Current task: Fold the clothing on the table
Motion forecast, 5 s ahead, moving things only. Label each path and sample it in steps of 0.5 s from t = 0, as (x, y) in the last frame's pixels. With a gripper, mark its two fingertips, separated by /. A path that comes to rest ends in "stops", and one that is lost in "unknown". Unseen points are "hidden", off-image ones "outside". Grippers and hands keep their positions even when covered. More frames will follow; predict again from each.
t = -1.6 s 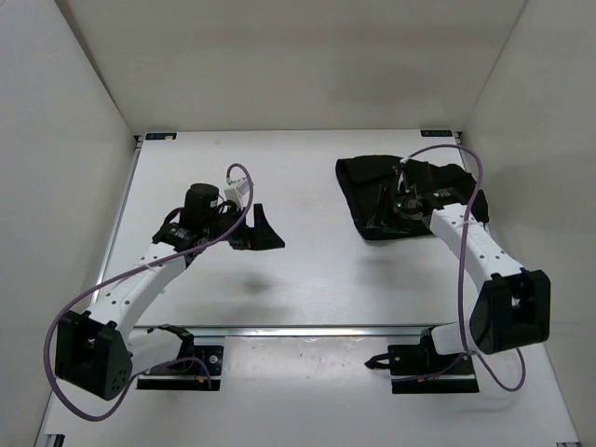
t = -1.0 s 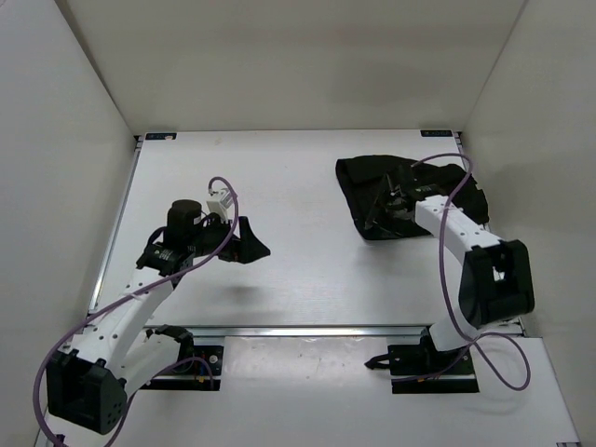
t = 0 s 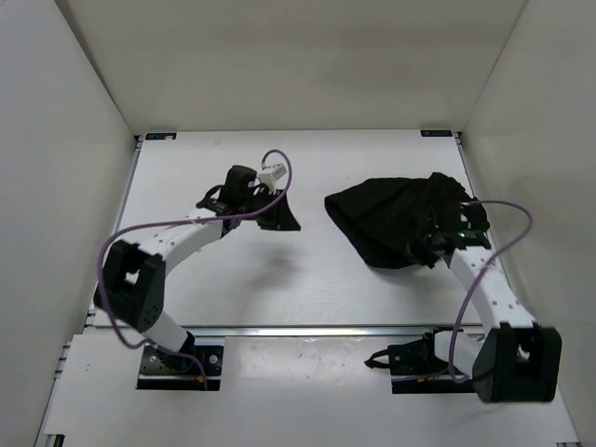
black pleated skirt: (403, 220) (405, 221) (407, 223) (409, 224) (399, 223) (388, 222) (363, 203) (324, 166) (305, 139) (319, 164) (326, 197)
robot's left gripper: (293, 226)/(301, 227) (318, 211)/(332, 210) (343, 211)/(343, 211) (317, 236)/(332, 233) (320, 225)/(336, 219) (335, 229)/(335, 229) (271, 148)/(271, 148) (247, 150)/(247, 150) (231, 88)/(231, 88) (252, 244)/(265, 237) (249, 242)/(265, 237)
robot's right gripper: (408, 255)/(408, 255) (422, 256)/(422, 256) (429, 258)/(429, 258) (426, 251)/(426, 251) (422, 250)/(422, 250) (418, 246)/(418, 246) (410, 197)/(410, 197) (372, 164)/(372, 164) (370, 119)/(370, 119) (383, 232)/(389, 240) (372, 245)/(382, 252)

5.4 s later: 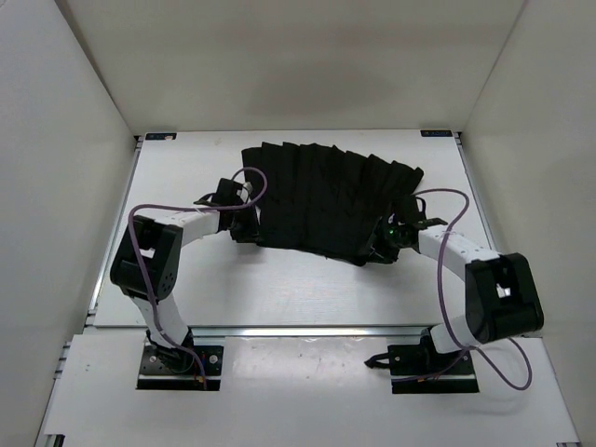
black pleated skirt: (326, 199) (324, 205) (321, 229) (315, 227) (310, 221) (306, 211) (305, 210) (298, 208) (278, 211) (270, 221) (265, 226)
robot's left gripper: (259, 240)/(265, 239) (260, 236)/(260, 236) (257, 261)/(257, 261) (252, 275)/(252, 275) (245, 191)/(250, 184) (254, 196)/(260, 189) (263, 228)/(271, 224) (263, 235)/(271, 231) (265, 235)/(272, 231) (264, 241)/(270, 236) (252, 222)/(254, 217)
robot's right gripper: (362, 254)/(367, 258) (379, 245)/(379, 245) (381, 278)/(381, 278) (379, 283)/(379, 283) (380, 171)/(386, 176) (379, 216)/(387, 225) (371, 217)/(379, 229) (372, 204)/(372, 204) (281, 188)/(281, 188) (266, 224)/(266, 224) (266, 230)/(266, 230)

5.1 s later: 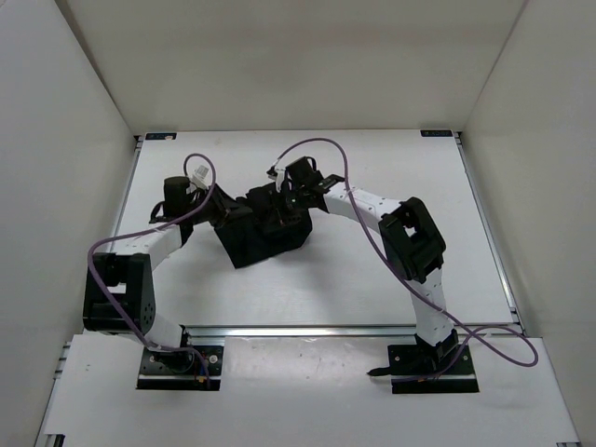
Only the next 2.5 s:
black pleated skirt: (264, 226) (275, 225) (287, 225) (280, 226) stops
robot's left gripper: (248, 215)/(251, 211) (243, 256)/(248, 254) (262, 254)/(266, 252) (258, 255)/(262, 253) (255, 255)/(260, 252) (243, 231)/(247, 226)
robot's right gripper: (267, 233)/(267, 233) (276, 237)/(276, 237) (287, 222)/(287, 222) (258, 249)/(260, 249) (268, 231)/(278, 227) (290, 233)/(290, 233)

